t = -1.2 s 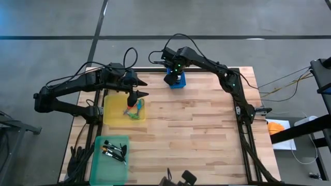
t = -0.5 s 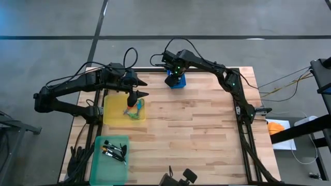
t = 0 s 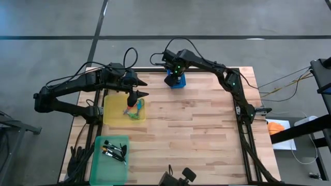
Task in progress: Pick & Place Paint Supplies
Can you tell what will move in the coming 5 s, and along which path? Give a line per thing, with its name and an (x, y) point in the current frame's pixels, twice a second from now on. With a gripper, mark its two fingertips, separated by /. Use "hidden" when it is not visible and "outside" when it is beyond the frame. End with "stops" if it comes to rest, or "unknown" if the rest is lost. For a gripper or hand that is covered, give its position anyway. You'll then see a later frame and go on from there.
robot's left gripper: (147, 85)/(148, 94) (147, 85)/(148, 94) (145, 83)/(147, 92) (135, 90)/(135, 91) (136, 99)/(136, 99) (130, 103)/(130, 103) (129, 105)/(129, 105) stops
robot's right gripper: (173, 80)/(174, 78) (172, 80)/(174, 77) (171, 76)/(173, 72) (176, 77)/(176, 73) (183, 86)/(184, 82) (186, 84)/(187, 80) (186, 83)/(187, 80) (186, 82)/(187, 78) (186, 82)/(187, 78) (182, 84)/(183, 79) (194, 98)/(193, 92)

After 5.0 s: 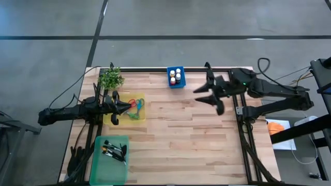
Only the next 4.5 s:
robot's right gripper: (194, 98)/(193, 92) (214, 106)/(212, 99) (214, 108)/(214, 101) (213, 110)/(212, 104) (209, 110)/(209, 104) stops

